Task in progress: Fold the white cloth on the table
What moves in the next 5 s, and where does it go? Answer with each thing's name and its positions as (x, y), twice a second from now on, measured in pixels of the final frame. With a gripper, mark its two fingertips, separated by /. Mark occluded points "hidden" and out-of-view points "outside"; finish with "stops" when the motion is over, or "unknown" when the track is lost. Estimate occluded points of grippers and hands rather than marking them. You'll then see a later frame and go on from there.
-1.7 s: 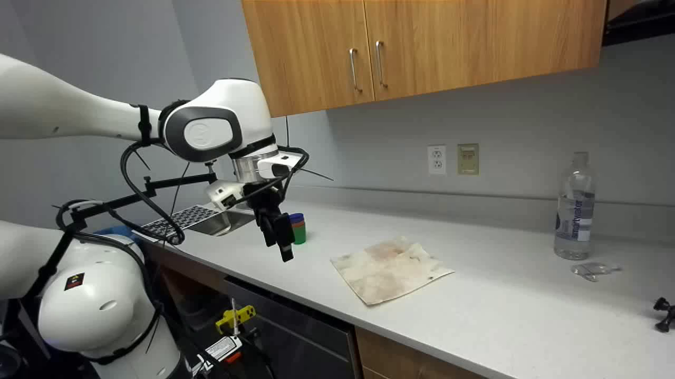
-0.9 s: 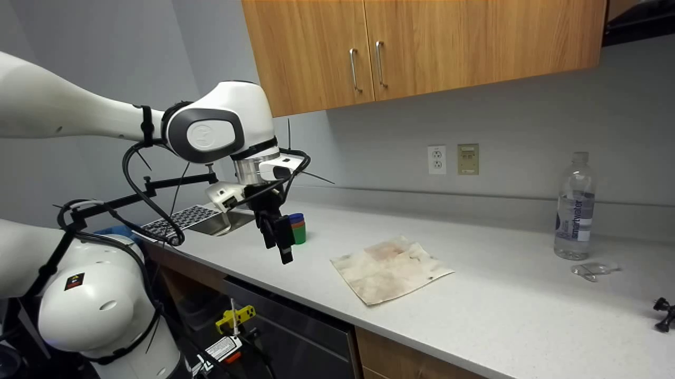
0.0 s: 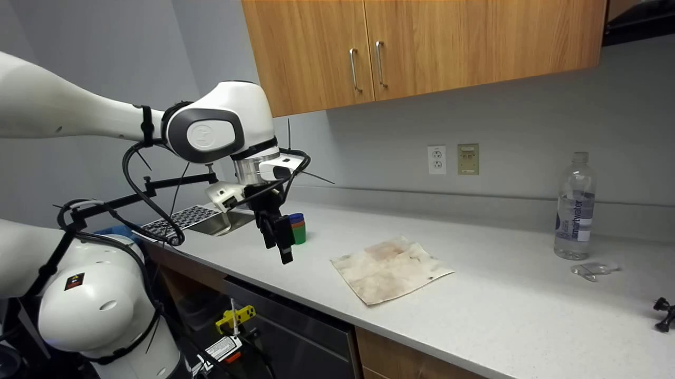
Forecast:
gripper: (288, 261)/(273, 248) (288, 261)/(273, 248) (289, 260)/(274, 246) (290, 257)/(275, 244) (300, 259)/(284, 246) (300, 258)/(284, 245) (304, 250)/(287, 239) (324, 238)/(305, 229) (348, 239)/(327, 231) (349, 239)/(329, 231) (370, 234)/(347, 227)

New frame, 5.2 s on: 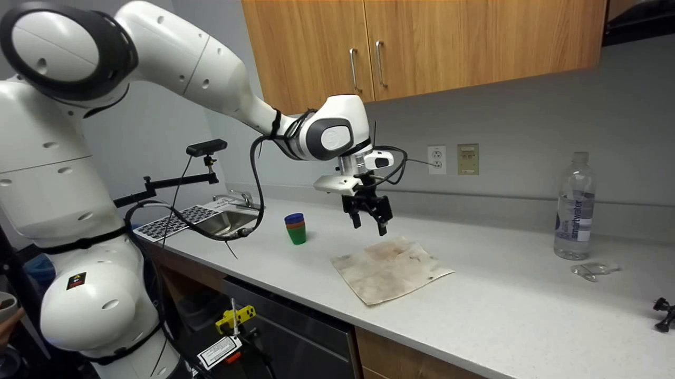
gripper: (383, 234)/(359, 228) (413, 246)/(387, 240) (419, 246)/(393, 240) (436, 254)/(409, 249) (441, 255)/(415, 248) (444, 266)/(419, 258) (451, 267)/(427, 256) (451, 274)/(428, 263) (450, 277)/(430, 268) (444, 273)/(438, 270) (448, 265)/(447, 265)

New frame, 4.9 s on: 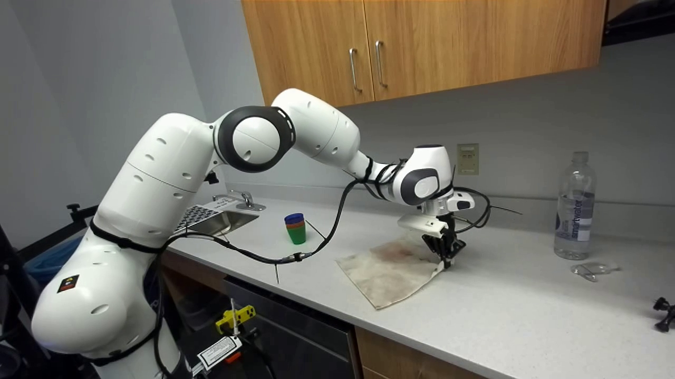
stained white cloth: (392, 271) (389, 271) (385, 272) (382, 272) (379, 269) (376, 268) stops
gripper: (447, 268)/(446, 268) (434, 256)/(433, 256) (405, 251)/(405, 251) (388, 252)/(388, 252) (375, 248)/(374, 248) (366, 254)/(365, 254) (358, 259)/(358, 259) (354, 254)/(353, 254) (358, 254)/(350, 253) (368, 251)/(346, 249) (380, 249)/(356, 248)

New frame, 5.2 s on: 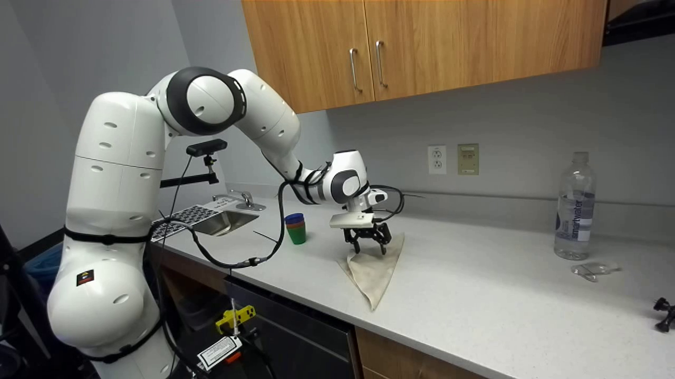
gripper: (383, 253)/(359, 252) (383, 257)/(360, 256) (379, 256)/(356, 254) (369, 263)/(346, 261) (364, 261)/(341, 258) (368, 262)/(344, 259) (384, 268)/(355, 267) (395, 279)/(364, 277) (395, 283)/(364, 281) (390, 297)/(359, 294) (384, 305)/(358, 302)

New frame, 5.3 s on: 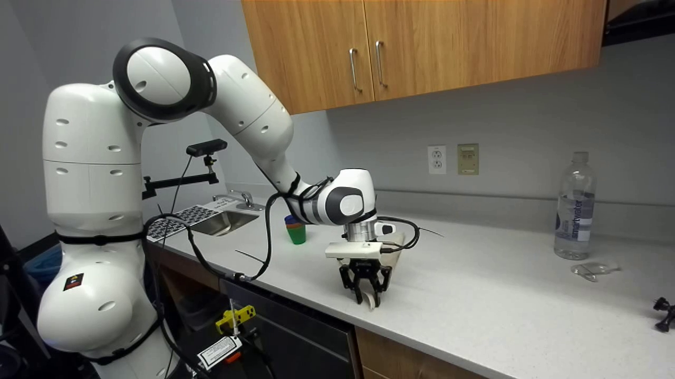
stained white cloth: (372, 268) (371, 273) (370, 278) (369, 282) (372, 278) (374, 275) (374, 271) stops
gripper: (378, 304)/(361, 303) (371, 303)/(370, 303) (371, 310)/(370, 310) (360, 328)/(359, 328) (375, 297)/(374, 297) (387, 274)/(386, 274) (391, 260)/(391, 261) (392, 246)/(390, 247) (399, 241)/(382, 246) (402, 236)/(377, 244) (397, 239)/(371, 245)

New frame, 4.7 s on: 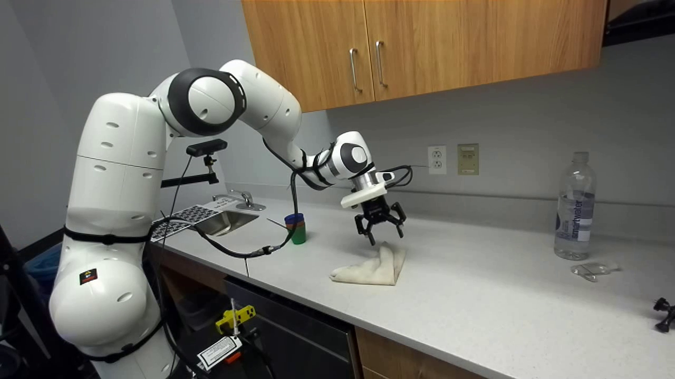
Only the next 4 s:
gripper: (402, 237)/(376, 244) (396, 239)/(370, 245) (396, 240)/(370, 246) (396, 244)/(369, 251) (387, 243)/(361, 251) (378, 219)/(354, 228) (380, 210)/(357, 220) stops

